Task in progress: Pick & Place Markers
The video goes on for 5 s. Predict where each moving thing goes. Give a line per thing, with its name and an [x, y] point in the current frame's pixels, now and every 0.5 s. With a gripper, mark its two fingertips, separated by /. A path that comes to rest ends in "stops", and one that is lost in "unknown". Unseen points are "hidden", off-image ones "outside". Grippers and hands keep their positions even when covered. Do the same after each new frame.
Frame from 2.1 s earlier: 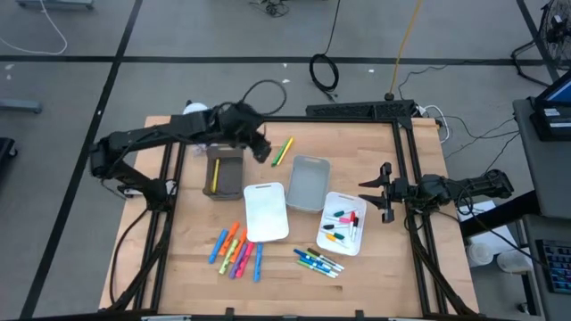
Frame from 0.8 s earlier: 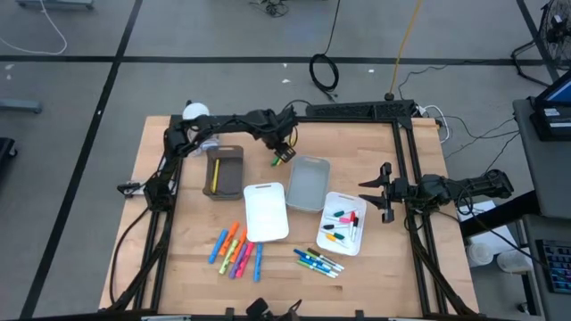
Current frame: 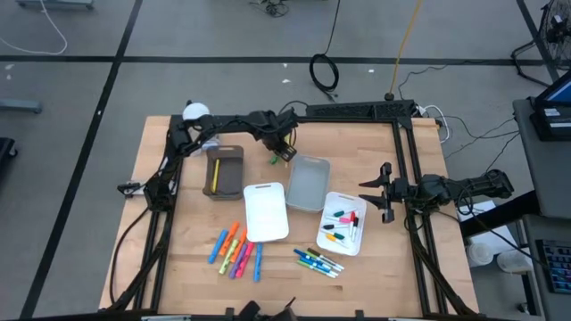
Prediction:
thin green marker: [279, 150] hidden hidden hidden [224, 178] stops
robot's left gripper: [274, 152]/[277, 154] [270, 141]/[271, 141] [238, 133]/[239, 134] [219, 154]/[220, 155] [223, 173]/[225, 174] [224, 170]/[232, 175] [273, 130]/[279, 137] [281, 145]/[287, 157] [278, 154]/[282, 163] [274, 157]/[277, 164] [274, 167]/[274, 167]

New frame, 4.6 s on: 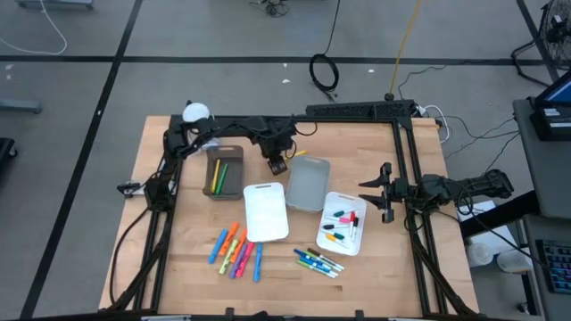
thin yellow marker: [289, 157] [289, 157] [289, 155] [289, 155] [288, 154] [287, 152] [270, 147] [266, 141] [263, 140] [266, 136] [268, 131]
robot's left gripper: [274, 160]/[276, 166] [274, 166]/[274, 167] [273, 147]/[273, 147] [280, 149]/[283, 155] [276, 154]/[281, 163] [270, 159]/[271, 160] [254, 155]/[254, 155] [261, 140]/[262, 142] [260, 132]/[265, 140] [259, 142]/[262, 148] [259, 147]/[259, 148]

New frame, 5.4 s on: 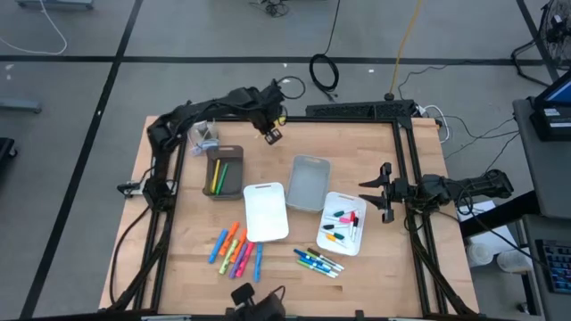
thin yellow marker: [270, 128] [254, 143] [236, 158] [238, 171] stops
robot's left gripper: [267, 131]/[267, 132] [257, 136]/[258, 137] [230, 162]/[231, 163] [228, 169]/[235, 171] [233, 152]/[237, 160] [219, 146]/[221, 156] [239, 185]/[240, 193] [221, 222]/[229, 228] [208, 238]/[217, 243] [211, 247]/[219, 251] [209, 253]/[216, 257]

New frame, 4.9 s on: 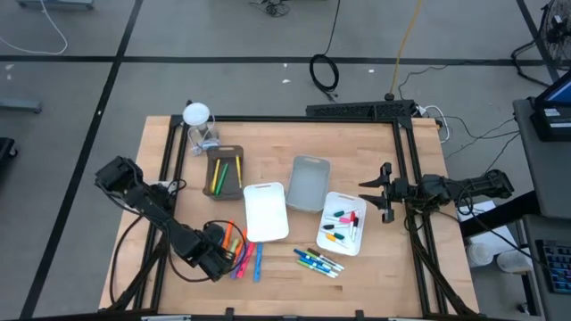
blue highlighter: [218, 246] [218, 247] [213, 242] [230, 218] [247, 207] [265, 207] [273, 207] stops
robot's left gripper: [208, 253]/[216, 257] [209, 255]/[213, 256] [206, 250]/[209, 251] [231, 228]/[234, 229] [255, 207]/[258, 208] [255, 206]/[264, 210] [240, 226]/[252, 232] [225, 236]/[234, 240] [221, 239]/[230, 243] [218, 243]/[227, 245] [220, 244]/[227, 246]

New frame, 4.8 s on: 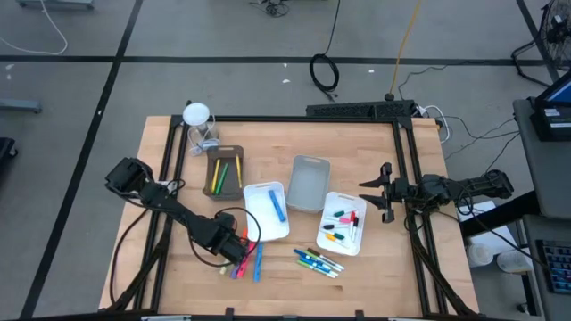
orange highlighter: [230, 237] [231, 238] [232, 239] [243, 223] [256, 203] hidden hidden [252, 215] stops
robot's left gripper: [218, 243]/[227, 246] [222, 246]/[226, 247] [224, 246]/[228, 247] [231, 232]/[234, 234] [255, 210]/[259, 211] [259, 209]/[268, 214] [233, 226]/[246, 234] [220, 247]/[233, 254] [219, 256]/[232, 262] [216, 261]/[228, 269] [221, 263]/[230, 269]

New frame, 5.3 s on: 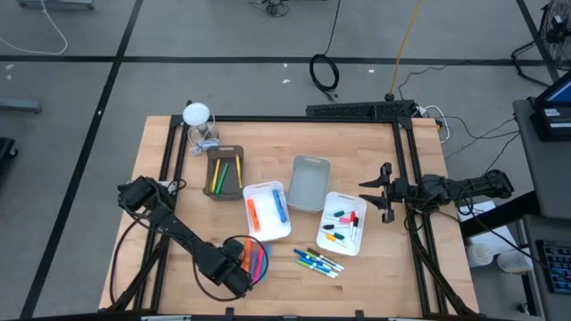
light green highlighter: hidden hidden hidden [260, 206] [265, 204] hidden [260, 222] stops
purple highlighter: [252, 267] [274, 271] [276, 271] [277, 272] stops
pink highlighter: [259, 265] [284, 268] stops
blue highlighter: [265, 263] [292, 267] stops
robot's left gripper: [223, 265]/[227, 267] [226, 259]/[229, 262] [233, 245]/[236, 248] [249, 216]/[252, 219] [260, 212]/[264, 216] [256, 221]/[261, 226] [241, 253]/[247, 257] [233, 263]/[244, 269] [242, 259]/[255, 265] [240, 258]/[254, 263] [232, 262]/[245, 266]

